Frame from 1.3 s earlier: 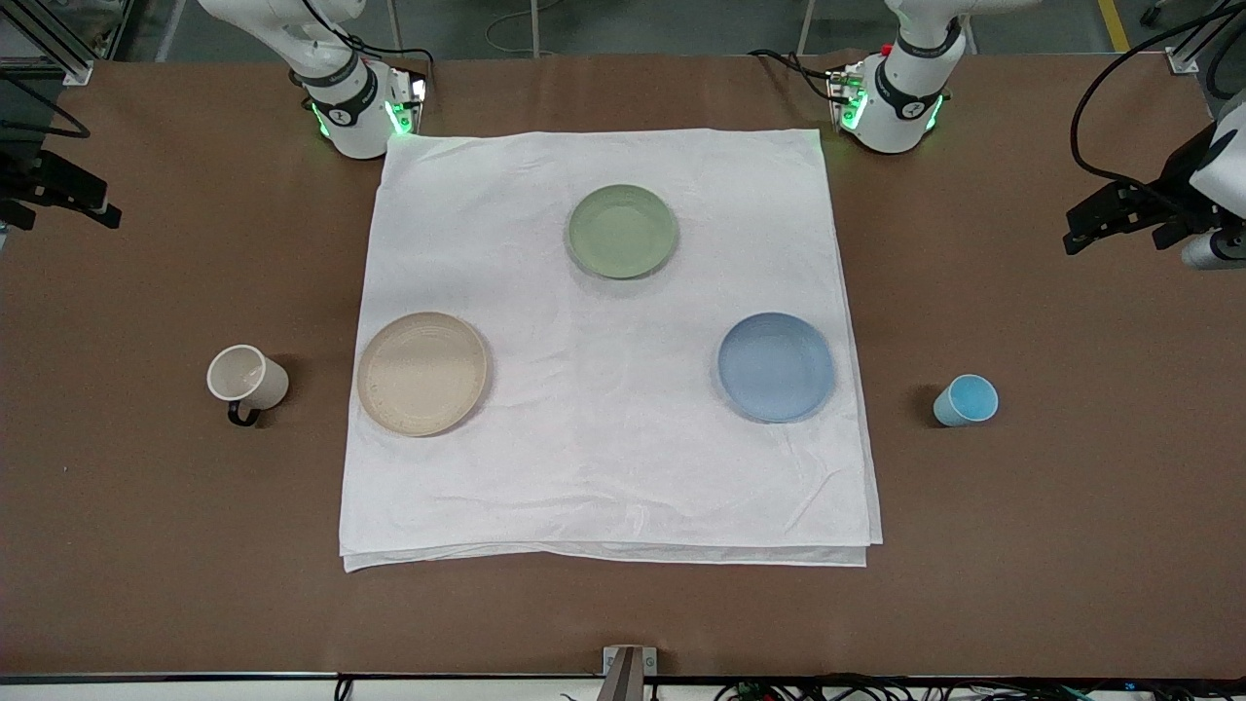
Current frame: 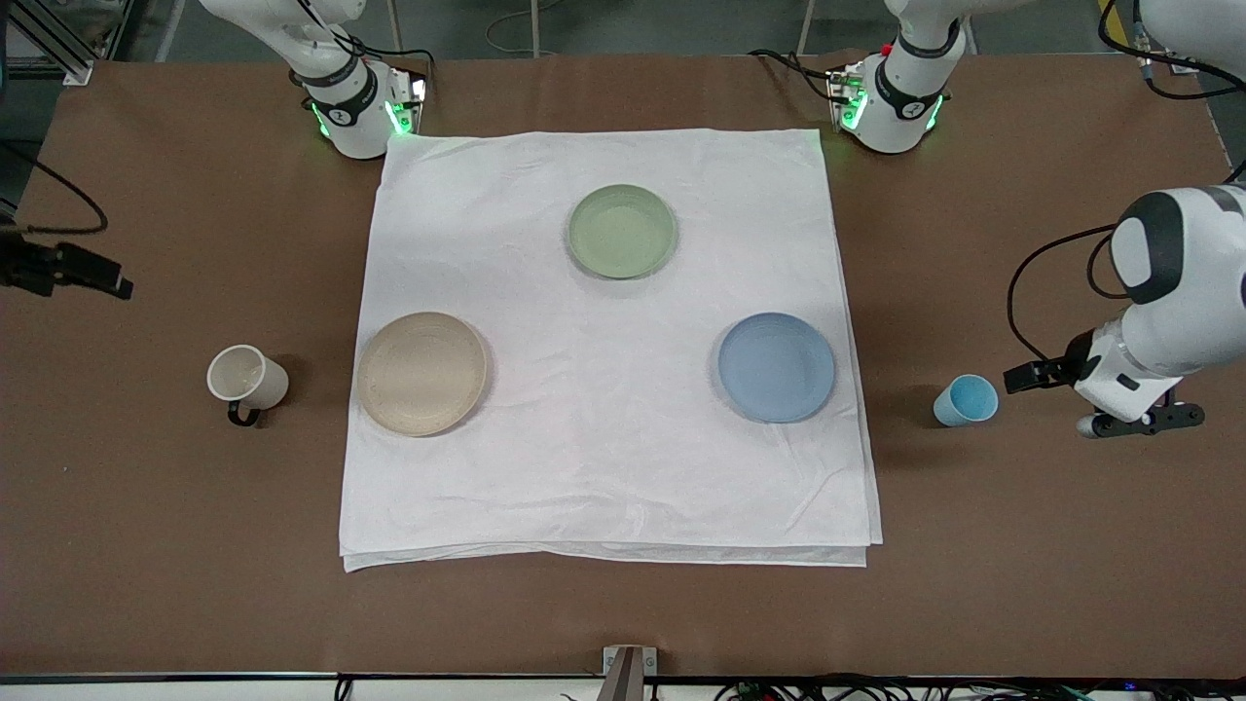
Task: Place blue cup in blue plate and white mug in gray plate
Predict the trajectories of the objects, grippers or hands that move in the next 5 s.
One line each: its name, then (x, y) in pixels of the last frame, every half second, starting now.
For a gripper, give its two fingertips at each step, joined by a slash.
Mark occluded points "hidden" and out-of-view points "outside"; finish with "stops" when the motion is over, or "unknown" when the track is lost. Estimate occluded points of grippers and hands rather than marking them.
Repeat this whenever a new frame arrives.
blue cup: (966, 401) (966, 401) (964, 401) (945, 403) (847, 376) (793, 366) (777, 367) stops
white mug with black handle: (247, 382) (247, 382) (247, 382) (247, 382) (249, 380) (253, 380) (317, 370) (396, 357) (403, 358) stops
robot's left gripper: (1009, 388)/(1068, 380) (985, 402)/(1026, 395) (974, 399)/(993, 395) (968, 406)/(970, 406) (859, 373)/(861, 373) (793, 358)/(795, 358) (789, 374)/(807, 366) (889, 378)/(951, 356) (1062, 363)/(1144, 347) (1105, 285)/(1190, 276) (1089, 229)/(1171, 221)
robot's right gripper: (56, 292)/(128, 294) (122, 382)/(180, 389) (172, 405)/(225, 412) (203, 409)/(244, 414) (226, 405)/(254, 409) (237, 410)/(241, 410) (295, 403)/(300, 404) (379, 388)/(384, 389) (384, 393)/(389, 394) (377, 391)/(406, 395) (325, 398)/(383, 404)

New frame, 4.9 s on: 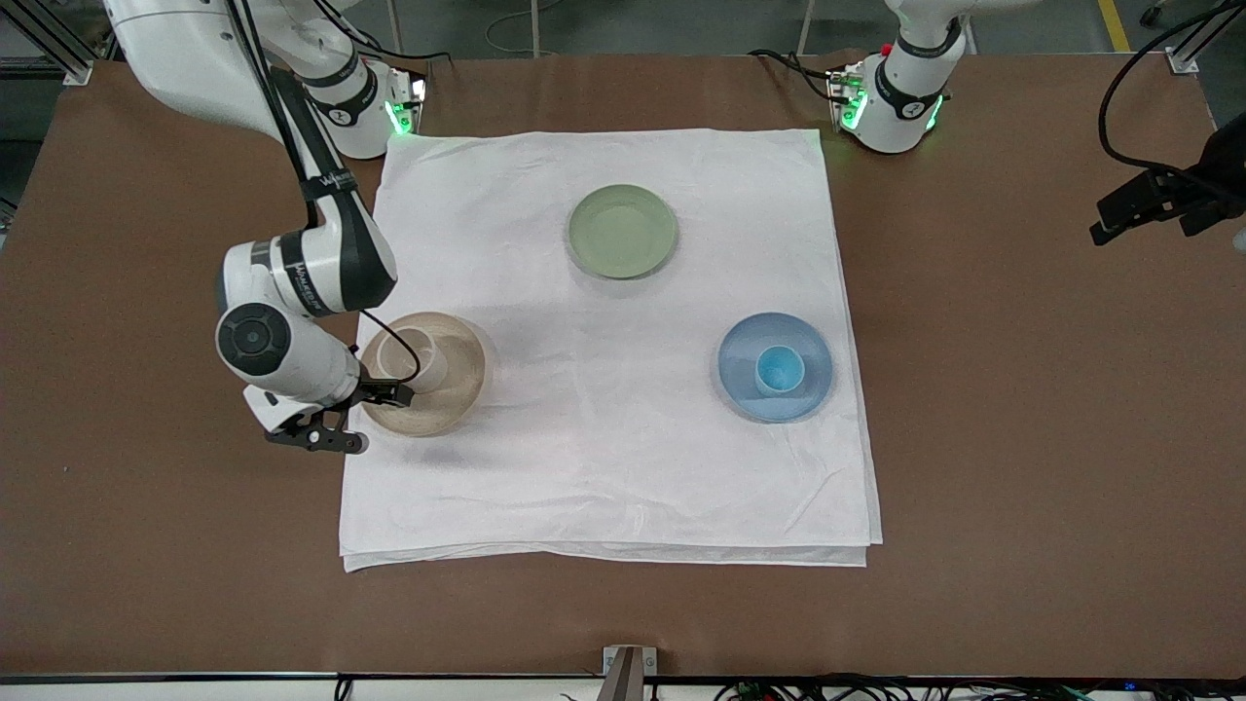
robot's left gripper: (1097, 237)/(1179, 229) (1065, 225)/(1145, 219) stops
robot's right gripper: (340, 393)/(396, 400) (206, 397)/(269, 400) (95, 357)/(166, 357) (72, 353)/(145, 353) (75, 335)/(148, 334) (79, 288)/(153, 285) (46, 233)/(123, 231) (35, 221)/(114, 219) stops

